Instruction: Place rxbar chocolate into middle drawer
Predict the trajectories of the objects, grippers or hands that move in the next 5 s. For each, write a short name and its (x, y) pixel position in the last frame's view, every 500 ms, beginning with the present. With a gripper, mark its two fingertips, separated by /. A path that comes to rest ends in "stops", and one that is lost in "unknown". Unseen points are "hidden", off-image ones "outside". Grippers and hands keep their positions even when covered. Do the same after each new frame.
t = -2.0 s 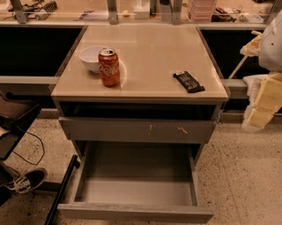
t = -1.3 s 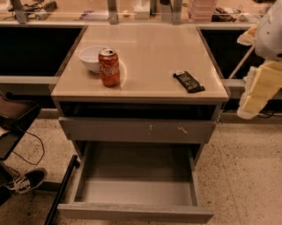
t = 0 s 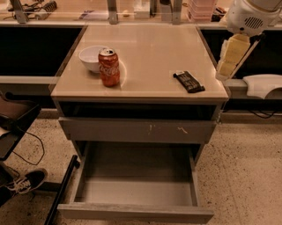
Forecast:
black chocolate RXBAR: (189, 82) (189, 82) (189, 82) (189, 82) (189, 82) (189, 82) (189, 82) (188, 82) (185, 83) (184, 83) (186, 87)
robot gripper with yellow fingers: (221, 78)/(220, 22) (205, 73)/(204, 28) (198, 71)/(198, 29) (197, 84)/(200, 45) (195, 93)/(197, 57) (193, 99)/(195, 66) (192, 98)/(193, 70) (190, 94)/(191, 75) (189, 90)/(190, 80) (189, 90)/(190, 81) (193, 93)/(193, 84)

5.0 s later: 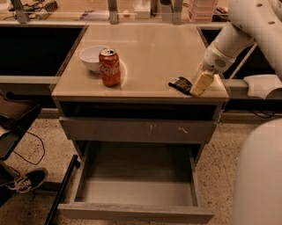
black chocolate RXBAR: (186, 87) (199, 93) (205, 108) (206, 116) (202, 136) (197, 150) (196, 150) (181, 168) (173, 176) (170, 179) (166, 183)
robot gripper with yellow fingers: (193, 93)/(193, 84) (209, 97)/(208, 88) (216, 111)/(215, 102) (218, 120)/(217, 111) (215, 141)/(213, 131) (210, 155)/(208, 145) (209, 156)/(207, 145) (190, 177)/(191, 166) (181, 186)/(183, 175) (176, 188)/(179, 177) (171, 192)/(173, 181)

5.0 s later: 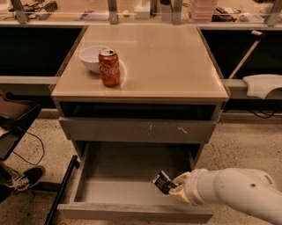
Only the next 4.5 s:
black chocolate RXBAR: (166, 183) (169, 174) (171, 170) (172, 169) (172, 168) (172, 172) (173, 177) stops
robot gripper with yellow fingers: (171, 192)/(173, 181) (172, 182)/(175, 173) (173, 177)/(176, 168) (174, 176)/(177, 168) (173, 174)/(176, 167) (173, 178)/(177, 171) (175, 183)/(178, 175) (175, 183)/(178, 175) (175, 183)/(178, 175) (171, 192)/(184, 168)

